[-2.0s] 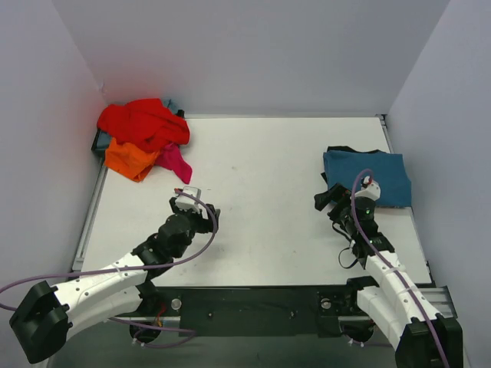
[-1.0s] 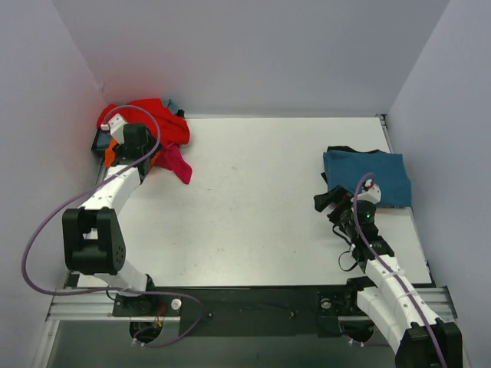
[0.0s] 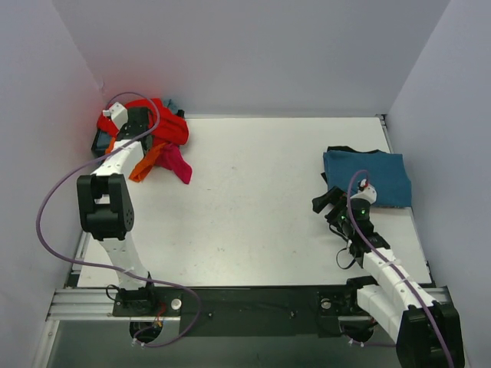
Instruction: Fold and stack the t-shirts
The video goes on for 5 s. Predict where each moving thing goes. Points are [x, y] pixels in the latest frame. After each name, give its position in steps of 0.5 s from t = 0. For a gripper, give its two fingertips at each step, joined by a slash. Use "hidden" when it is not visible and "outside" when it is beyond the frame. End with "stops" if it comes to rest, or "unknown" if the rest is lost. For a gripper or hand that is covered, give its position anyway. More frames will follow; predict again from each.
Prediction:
red t-shirt: [144, 122] [144, 120] [162, 98] [218, 119] [219, 166] [244, 167] [276, 169] [258, 248] stops
orange t-shirt: [136, 154] [140, 154] [128, 148] [153, 149] [147, 148] [149, 150] [154, 153] [149, 150] [149, 150] [146, 146] [136, 147]
magenta t-shirt: [163, 150] [163, 150] [163, 150] [158, 158] [159, 155] [157, 158] [154, 162] [157, 153] [157, 153] [153, 148] [152, 151]
grey-blue t-shirt: [140, 125] [140, 125] [140, 125] [168, 135] [159, 132] [164, 134] [177, 138] [175, 133] [175, 133] [167, 128] [149, 127]
black bin: [140, 133] [140, 133] [140, 134] [160, 145] [158, 142] [160, 144] [165, 148] [165, 146] [165, 146] [158, 142] [144, 139]
robot's left gripper: [140, 142]/[140, 142] [133, 124]/[133, 124] [209, 61]/[209, 61] [172, 53]/[172, 53] [190, 148]/[190, 148] [287, 123]/[287, 123] [203, 108]/[203, 108] [211, 188]/[230, 191] [200, 179]/[216, 177] [207, 159]/[220, 155] [202, 133]/[215, 129]
robot's right gripper: [314, 199]/[335, 212] [312, 200]/[332, 213] [307, 202]/[328, 213] [309, 197]/[329, 208] [303, 202]/[323, 212] [298, 203]/[318, 210] [299, 200]/[320, 207] [296, 203]/[317, 208] [287, 206]/[308, 209] stops

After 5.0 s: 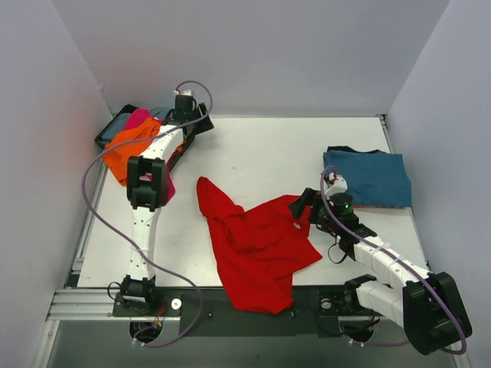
red t-shirt: [256, 247] [256, 247] [256, 247] [256, 247] [256, 247] [256, 247] [256, 247] [256, 247] [256, 247] [257, 211] [236, 155]
orange t-shirt: [137, 147] [136, 146] [138, 145] [142, 136] [142, 139] stops
magenta t-shirt: [152, 151] [152, 151] [152, 150] [157, 134] [158, 139] stops
grey-blue t-shirt: [149, 127] [149, 127] [149, 126] [147, 117] stops
black bin: [144, 139] [144, 139] [144, 138] [143, 127] stops
robot's left gripper: [201, 131]/[213, 127] [198, 148]/[214, 145] [161, 186]/[173, 180] [177, 153]/[188, 147] [192, 159]/[210, 154] [207, 192]/[225, 192] [217, 203]/[233, 207] [223, 208]/[231, 210] [222, 199]/[222, 199] [178, 145]/[178, 145] [139, 118]/[139, 118]
robot's right gripper: [289, 205]/[310, 208] [289, 204]/[311, 207] [288, 205]/[310, 209] [288, 205]/[310, 209] [288, 204]/[309, 208] [295, 214]/[309, 217] [299, 214]/[301, 214] [293, 212]/[306, 214] [297, 215]/[299, 216] [320, 145]/[322, 146] [328, 123]/[331, 124]

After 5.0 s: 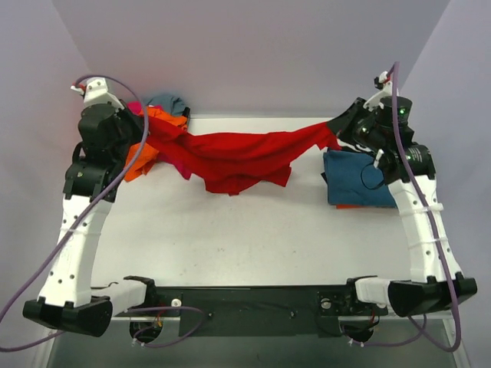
red t-shirt: [236, 155] [235, 165] [270, 167] [254, 125] [225, 186] [224, 189] [225, 191] stops
robot's left gripper: [139, 118]/[139, 118] [105, 59]/[105, 59] [198, 66]/[198, 66] [177, 43]/[177, 43] [194, 106]/[194, 106] [196, 110]/[203, 106] [183, 131]/[202, 124] [152, 195]/[164, 183] [154, 206]/[162, 194] [159, 201]/[168, 189] [160, 195]/[168, 185]
robot's right gripper: [328, 122]/[330, 123] [374, 102]/[377, 103] [366, 87]/[368, 89] [294, 146]/[296, 146] [189, 254]/[204, 241] [260, 190]/[278, 189] [289, 181]/[304, 186] [298, 181]/[310, 186] [299, 180]/[306, 183] [309, 190]/[311, 191] [306, 189]/[317, 197]

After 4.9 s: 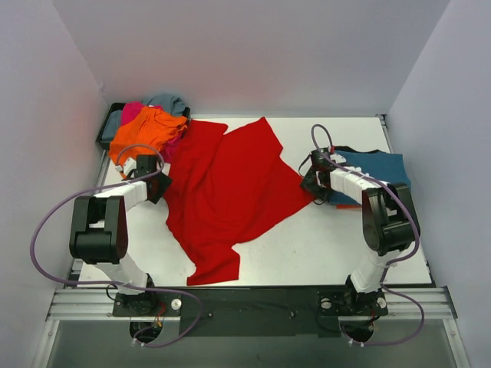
red t-shirt: [227, 193] [228, 193] [228, 194] [230, 197] [232, 199] [233, 203] [233, 205] [233, 205] [233, 205] [234, 205] [240, 200]
robot's left gripper: [160, 195]/[168, 184] [160, 194]/[167, 185] [160, 193]/[166, 185] [159, 194]/[166, 185] [164, 188]/[164, 188] [160, 170]/[160, 170] [155, 174]/[161, 167] [176, 142]/[187, 136] [195, 141]/[203, 135] [197, 133]/[205, 127] [203, 131]/[210, 126]
robot's right gripper: [305, 190]/[317, 197] [316, 192]/[327, 200] [313, 195]/[321, 201] [315, 198]/[317, 199] [327, 223]/[329, 224] [324, 251]/[326, 252] [319, 197]/[333, 205] [299, 149]/[311, 154] [295, 146]/[303, 150] [302, 148]/[304, 149] [322, 147]/[324, 148]

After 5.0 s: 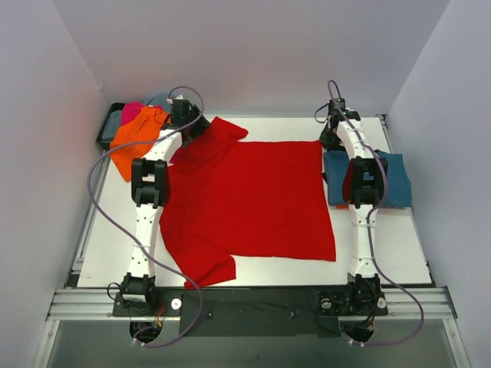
robot's left gripper: [203, 131]/[210, 126] [204, 125]/[210, 121] [205, 113]/[214, 108] [193, 168]/[204, 164] [172, 225]/[183, 220] [168, 235]/[178, 229] [167, 216]/[176, 210] [165, 216]/[178, 207] [183, 258]/[193, 253] [176, 284]/[188, 279] [175, 286]/[185, 282]
robot's right gripper: [323, 147]/[325, 148] [321, 142]/[331, 146] [304, 138]/[316, 142] [308, 198]/[321, 203] [256, 240]/[268, 237] [249, 244]/[260, 241] [258, 236]/[269, 234] [273, 232]/[284, 231] [276, 234]/[287, 233] [279, 235]/[290, 235] [283, 231]/[293, 232]

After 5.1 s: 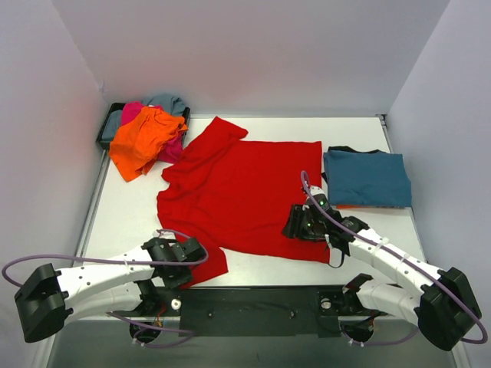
red t-shirt: [240, 199] [241, 199] [241, 199] [241, 199] [241, 199] [242, 198] [242, 192] [242, 188] [242, 184] stops
robot's left gripper: [177, 285]/[185, 282] [185, 276]/[185, 276] [192, 261]/[192, 261] [187, 261]/[187, 261] [186, 264]/[186, 264] [193, 255]/[193, 255] [186, 208]/[186, 208] [182, 174]/[182, 174] [183, 161]/[183, 161] [182, 157]/[182, 157] [189, 162]/[189, 162]
robot's right gripper: [283, 232]/[293, 232] [296, 232]/[307, 235] [322, 246]/[330, 251] [325, 258]/[332, 263] [327, 258]/[329, 260] [330, 248]/[332, 250] [323, 216]/[325, 217] [326, 203]/[327, 205] [327, 196]/[328, 198] [324, 194]/[326, 195] [321, 189]/[329, 198]

